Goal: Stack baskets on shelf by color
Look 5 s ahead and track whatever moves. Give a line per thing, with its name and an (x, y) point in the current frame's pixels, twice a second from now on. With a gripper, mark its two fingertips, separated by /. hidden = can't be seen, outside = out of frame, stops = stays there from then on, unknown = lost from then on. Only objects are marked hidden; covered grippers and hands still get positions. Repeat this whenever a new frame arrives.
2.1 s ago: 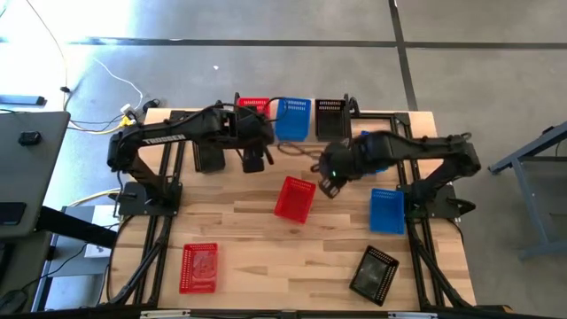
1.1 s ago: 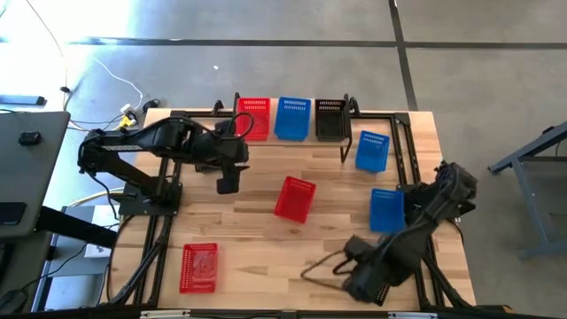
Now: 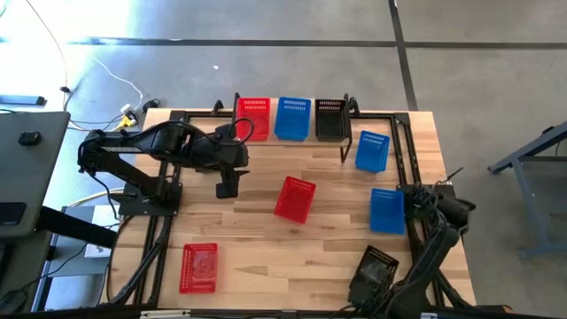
black plastic basket: (375, 276) (374, 275) (373, 275) (364, 268) (341, 237) (318, 207) (326, 162) (342, 113) (339, 104) (333, 111) (331, 116)
robot's left gripper: (248, 159)/(249, 171) (248, 157)/(249, 169) (248, 157)/(249, 169) (248, 157)/(249, 169) (248, 154)/(248, 166) (245, 138)/(247, 150) (243, 131)/(245, 142) (242, 131)/(245, 142) (244, 135)/(247, 146) stops
robot's right gripper: (366, 303)/(368, 295) (367, 299)/(370, 291) (368, 299)/(371, 293) (360, 299)/(360, 299) (340, 282)/(340, 282) (316, 236)/(316, 236) (321, 177)/(321, 177) (345, 136)/(345, 136) (341, 125)/(341, 125) (336, 132)/(336, 132) (336, 133)/(336, 133)

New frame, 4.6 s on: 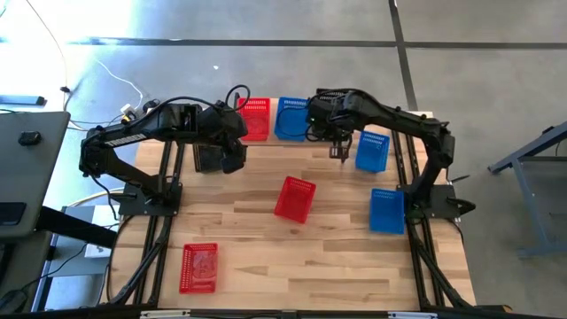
robot's left gripper: (244, 135)/(247, 146) (244, 135)/(246, 146) (244, 135)/(247, 146) (256, 155)/(257, 166) (270, 182)/(268, 194) (279, 202)/(276, 214) (285, 215)/(281, 224) (288, 218)/(284, 226) (288, 211)/(284, 220) (283, 214)/(281, 218) (278, 215)/(278, 215)
robot's right gripper: (336, 133)/(336, 133) (336, 132)/(336, 132) (335, 136)/(336, 129) (327, 125)/(330, 118) (326, 116)/(331, 111) (324, 120)/(329, 115) stops

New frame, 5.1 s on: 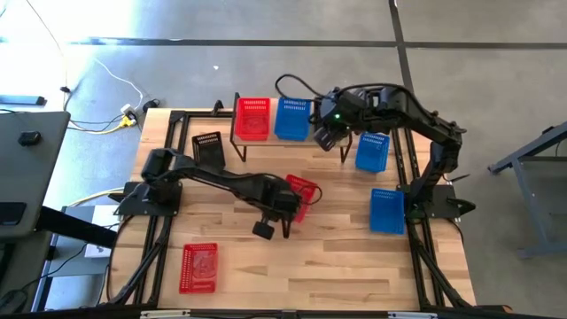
red plastic basket: (296, 198) (284, 176) (260, 133) (250, 110) (254, 112) (253, 112) (252, 119) stops
robot's left gripper: (278, 213)/(278, 213) (267, 195)/(267, 195) (244, 147)/(244, 147) (241, 131)/(241, 131) (244, 133)/(244, 133) (243, 131)/(243, 131) (244, 127)/(244, 136) (243, 132)/(243, 143) (235, 141)/(236, 152) stops
robot's right gripper: (326, 121)/(331, 115) (334, 108)/(340, 103) (336, 106)/(341, 101) (336, 106)/(341, 101) (336, 106)/(341, 101) (336, 106)/(341, 101) (332, 113)/(338, 108) (325, 148)/(329, 142) (346, 175)/(349, 169) (365, 181)/(366, 174) (362, 172)/(363, 166)

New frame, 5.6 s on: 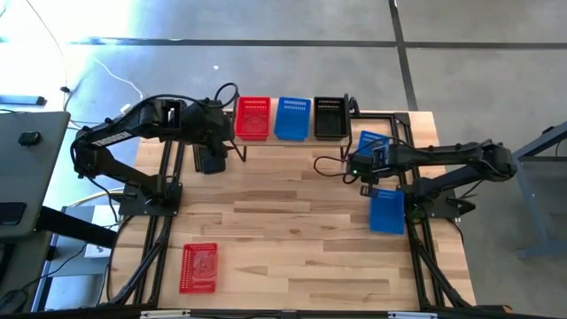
blue plastic basket: (372, 152) (372, 152) (372, 152) (376, 152) (388, 149) (377, 114) (366, 79) (329, 66) (299, 97) (295, 105) (295, 109)
robot's right gripper: (365, 173)/(366, 167) (367, 171)/(368, 165) (369, 173)/(370, 168) (374, 168)/(374, 168) (379, 165)/(379, 165) (370, 139)/(370, 139) (361, 103)/(361, 103) (326, 93)/(326, 93) (300, 118)/(300, 118) (299, 127)/(299, 127) (299, 130)/(299, 130)

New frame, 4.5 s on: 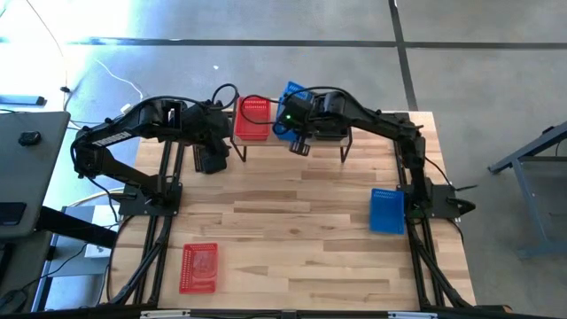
robot's left gripper: (228, 137)/(230, 147) (228, 137)/(230, 147) (228, 137)/(230, 147) (227, 137)/(229, 148) (225, 138)/(227, 149) (224, 137)/(227, 148) (221, 139)/(223, 149) (214, 161)/(215, 171) (205, 173)/(206, 183) (205, 169)/(207, 178) (204, 168)/(206, 177)
robot's right gripper: (299, 127)/(299, 127) (299, 130)/(299, 130) (299, 128)/(300, 125) (296, 129)/(298, 123) (293, 126)/(296, 121) (299, 130)/(302, 125) (300, 127)/(303, 122) (302, 129)/(305, 124) (307, 143)/(311, 138) (306, 150)/(310, 145) (306, 150)/(310, 145)

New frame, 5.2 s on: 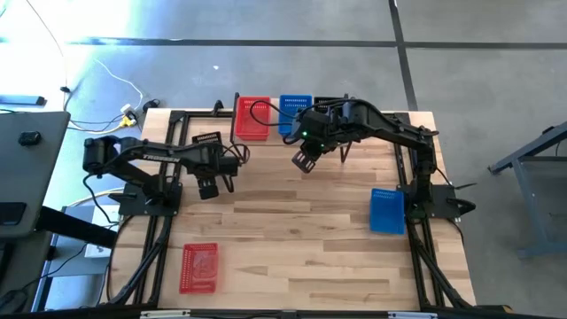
black plastic basket: (208, 152) (209, 153) (209, 155) (209, 164) (207, 175) (222, 182) (231, 192) (240, 179) (245, 180) stops
robot's left gripper: (204, 169)/(205, 178) (204, 170)/(205, 178) (205, 173)/(205, 174) (202, 183)/(203, 183) (194, 192)/(194, 192) (204, 200)/(204, 201) (213, 211)/(213, 211) (223, 197)/(223, 197) stops
robot's right gripper: (306, 150)/(310, 145) (306, 150)/(310, 145) (306, 150)/(310, 146) (305, 151)/(309, 146) (299, 157)/(304, 153) (280, 169)/(285, 166) (279, 184)/(283, 179) (277, 191)/(282, 186) (264, 182)/(270, 180) (266, 178)/(271, 179) (262, 182)/(267, 184)

